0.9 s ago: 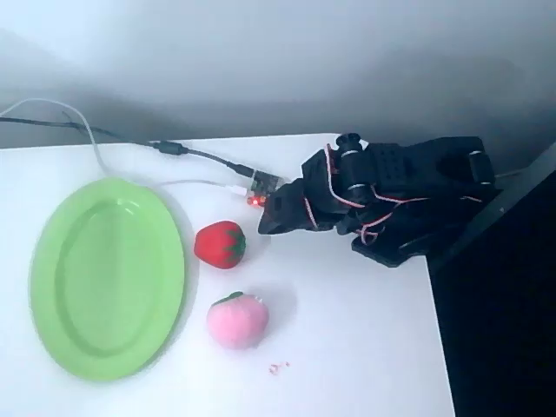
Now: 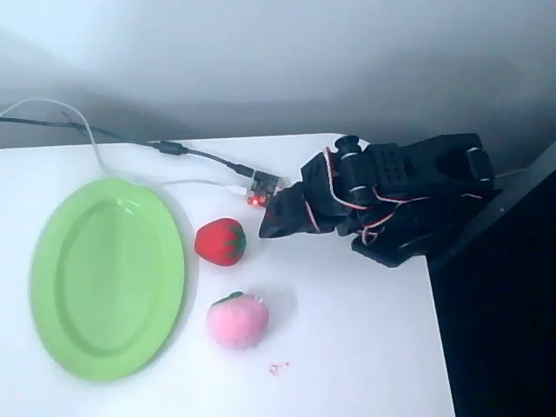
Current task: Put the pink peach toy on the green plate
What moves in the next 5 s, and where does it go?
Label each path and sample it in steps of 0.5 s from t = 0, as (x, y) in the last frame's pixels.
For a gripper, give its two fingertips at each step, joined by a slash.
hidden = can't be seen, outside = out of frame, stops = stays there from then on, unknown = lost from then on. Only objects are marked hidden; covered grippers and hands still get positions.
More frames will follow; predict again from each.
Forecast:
pink peach toy: (237, 321) (237, 321) (237, 321) (238, 320) (239, 319) (221, 311) (176, 290) (130, 269) (126, 267) (132, 268) (116, 275)
gripper: (247, 232)/(247, 232) (192, 208)/(227, 219) (216, 339)/(267, 338) (205, 354)/(255, 348) (176, 379)/(233, 371) (197, 370)/(245, 363) (188, 374)/(197, 374) (64, 283)/(73, 284) (74, 281)/(83, 280) (60, 286)/(113, 281) (39, 286)/(101, 284)

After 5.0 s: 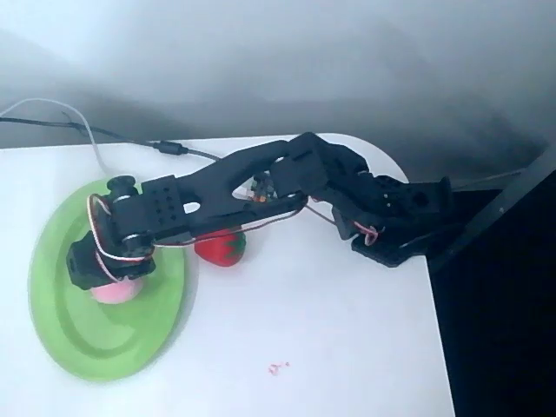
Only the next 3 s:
gripper: (39, 286)/(101, 284) (32, 244)/(110, 244) (144, 194)/(146, 195) (222, 205)/(222, 205) (246, 212)/(246, 212) (253, 222)/(253, 222) unknown

